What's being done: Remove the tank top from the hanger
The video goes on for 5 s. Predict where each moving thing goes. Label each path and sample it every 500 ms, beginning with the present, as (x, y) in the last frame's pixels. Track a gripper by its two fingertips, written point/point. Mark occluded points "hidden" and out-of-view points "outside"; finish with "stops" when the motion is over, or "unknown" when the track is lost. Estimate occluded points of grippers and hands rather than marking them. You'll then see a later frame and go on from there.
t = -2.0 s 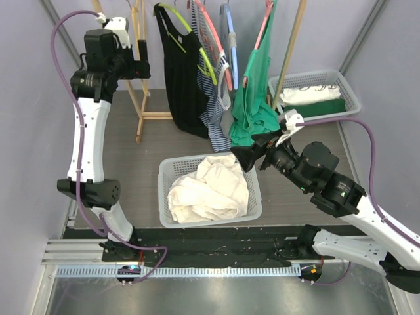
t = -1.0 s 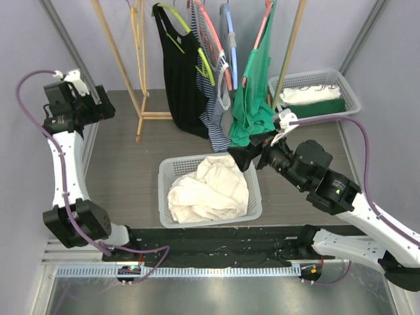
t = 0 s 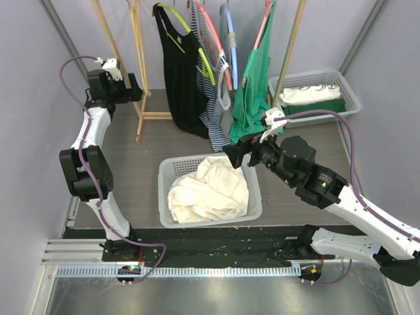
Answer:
black tank top: (184, 79) (184, 79) (184, 81) (185, 86) (183, 89) (183, 89) (183, 88) (183, 88) (183, 87) (189, 89) (194, 99)
lime green hanger: (188, 41) (187, 41) (188, 42) (192, 48) (189, 48) (190, 49) (188, 49) (185, 50) (185, 48) (192, 50) (201, 69)
wooden clothes rack: (202, 56) (202, 56) (201, 58) (201, 66) (199, 66) stops
robot's left gripper: (121, 93)/(141, 92) (127, 86)/(131, 86) (128, 90)/(130, 89) (119, 101)/(135, 100) (105, 102)/(131, 100) (99, 118)/(127, 116) (100, 123)/(127, 122) stops
robot's right gripper: (225, 146)/(246, 136) (229, 145)/(249, 136) (231, 144)/(250, 135) (227, 133)/(246, 125) (204, 70)/(226, 62) (182, 54)/(204, 43) (186, 52)/(206, 41) (186, 55)/(191, 53) (185, 53)/(189, 51) (196, 47)/(200, 45) (206, 68)/(210, 66)

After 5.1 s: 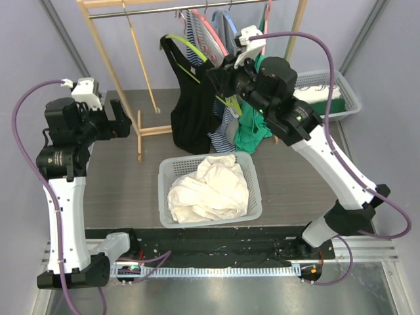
black tank top: (195, 100) (224, 100) (229, 123) (218, 165) (214, 189) (212, 192) (205, 189) (200, 187) stops
lime green hanger: (202, 72) (237, 73) (242, 93) (232, 137) (219, 169) (214, 172) (206, 169) (200, 166) (199, 164) (201, 157) (204, 155)
robot's left gripper: (103, 122)/(130, 120) (102, 110)/(129, 108) (109, 112)/(136, 117) (116, 120)/(144, 147) (146, 127)/(157, 159) (154, 139)/(159, 170) (154, 145)/(161, 175) (156, 151)/(161, 175) (157, 156)/(160, 170) (158, 153)/(160, 166) (151, 154)/(159, 181)
robot's right gripper: (209, 71)/(212, 69) (275, 86)/(278, 84) (304, 114)/(305, 108) (271, 146)/(272, 142) (247, 170)/(247, 166) (242, 171)/(242, 167) (236, 163)/(235, 159) (233, 162)/(232, 157) (230, 162)/(229, 157) (227, 157)/(228, 153) (228, 151)/(228, 148)

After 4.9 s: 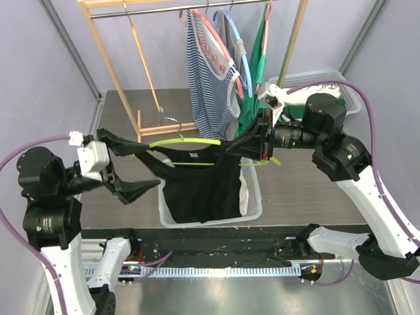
black tank top: (199, 183) (201, 190) (201, 190) (201, 189) (198, 189) (195, 186) (192, 182) (188, 180) (190, 180) (195, 175) (197, 172)
lime green hanger: (203, 150) (205, 169) (205, 171) (208, 167) (200, 169) (191, 164) (183, 155) (180, 150) stops
robot's left gripper: (150, 146)/(160, 178) (152, 147)/(160, 173) (158, 153)/(161, 174) (166, 166)/(166, 170) (163, 164)/(163, 168) (164, 158)/(165, 161) (163, 145)/(164, 148) (155, 141)/(157, 144) (157, 143)/(159, 146) (157, 146)/(159, 149) (148, 142)/(150, 146)
robot's right gripper: (227, 149)/(227, 146) (231, 163)/(231, 159) (232, 164)/(231, 160) (231, 161)/(231, 158) (230, 154)/(231, 149) (255, 130)/(269, 118) (250, 156)/(257, 147) (224, 146)/(230, 140) (220, 139)/(222, 137) (238, 125)/(238, 125) (266, 119)/(267, 119)

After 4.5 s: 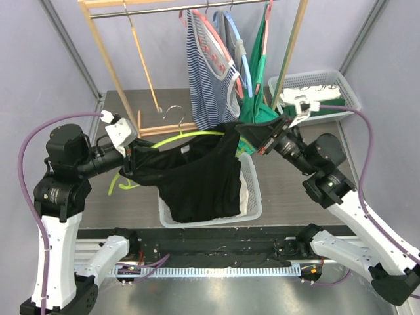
black tank top: (195, 175) (197, 172) (198, 170) (199, 173) (197, 178) (195, 182) (193, 185) (192, 188) (192, 188) (192, 188) (196, 187)
lime green hanger: (182, 154) (180, 152) (179, 147) (187, 129) (188, 138) (189, 148) (191, 159) (191, 167) (190, 167) (192, 168) (205, 166)
robot's left gripper: (157, 146)/(159, 149) (148, 142)/(150, 146) (150, 141)/(152, 145) (159, 121)/(161, 124) (162, 126)/(163, 129) (176, 147)/(176, 150) (174, 154)/(174, 158) (172, 149)/(172, 153) (172, 152)/(172, 156) (172, 152)/(173, 156) (179, 142)/(179, 146)
robot's right gripper: (238, 125)/(238, 125) (266, 119)/(267, 119) (273, 135)/(273, 135) (261, 151)/(267, 151) (266, 151)/(281, 143) (268, 136)/(284, 120) (246, 166)/(249, 147) (245, 178)/(245, 161) (244, 175)/(244, 160) (243, 164)/(246, 153) (246, 173)/(247, 170)

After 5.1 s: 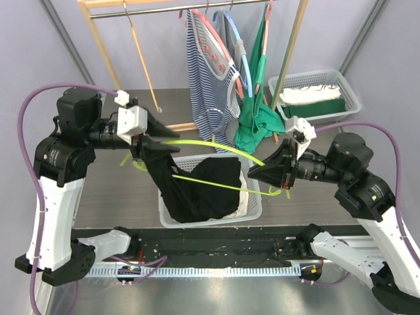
black tank top: (197, 186) (203, 182) (203, 180) (202, 179) (201, 177) (200, 173) (203, 182) (200, 179) stops
lime green hanger: (207, 165) (229, 159) (231, 153) (230, 152) (230, 150) (227, 150) (230, 162) (229, 158) (223, 159) (214, 156) (221, 152)
robot's left gripper: (179, 136)/(180, 150) (157, 121)/(169, 156) (168, 136)/(175, 146) (176, 129)/(181, 134) (174, 127)/(174, 127) (169, 122)/(169, 122) (175, 140)/(177, 142) (173, 136)/(173, 136) (164, 139)/(175, 159) (151, 140)/(168, 164) (162, 160)/(172, 185)
robot's right gripper: (249, 172)/(250, 169) (271, 171)/(273, 168) (266, 165)/(267, 162) (265, 163)/(266, 161) (265, 164)/(267, 161) (269, 169)/(270, 166) (269, 175)/(270, 172) (269, 173)/(271, 171) (264, 171)/(265, 168) (257, 166)/(259, 164) (267, 166)/(269, 164)

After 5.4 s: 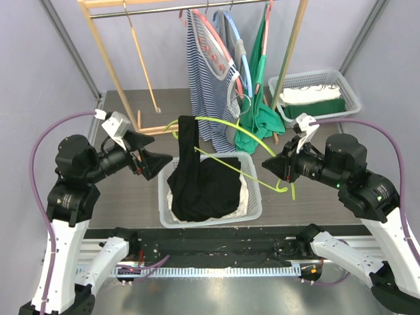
black tank top: (202, 180) (203, 181) (202, 182) (201, 181) (199, 178) (206, 180) (207, 188) stops
lime green hanger: (231, 150) (229, 152) (226, 154) (228, 157) (244, 166) (263, 147) (266, 122) (241, 101) (231, 81) (205, 83) (181, 61)
robot's left gripper: (154, 139)/(172, 156) (169, 159)/(184, 173) (175, 150)/(189, 164) (177, 151)/(177, 151) (166, 135)/(167, 136) (197, 149)/(197, 151) (191, 165)/(201, 185) (177, 172)/(185, 196) (171, 155)/(179, 181) (128, 101)/(149, 126) (95, 103)/(126, 123)
robot's right gripper: (264, 163)/(266, 161) (263, 164)/(265, 162) (260, 166)/(261, 165) (260, 167)/(262, 165) (280, 182)/(282, 180) (298, 166)/(300, 164) (303, 146)/(306, 145) (273, 119)/(276, 118) (269, 95)/(272, 94) (220, 94)/(223, 92) (208, 79)/(212, 77)

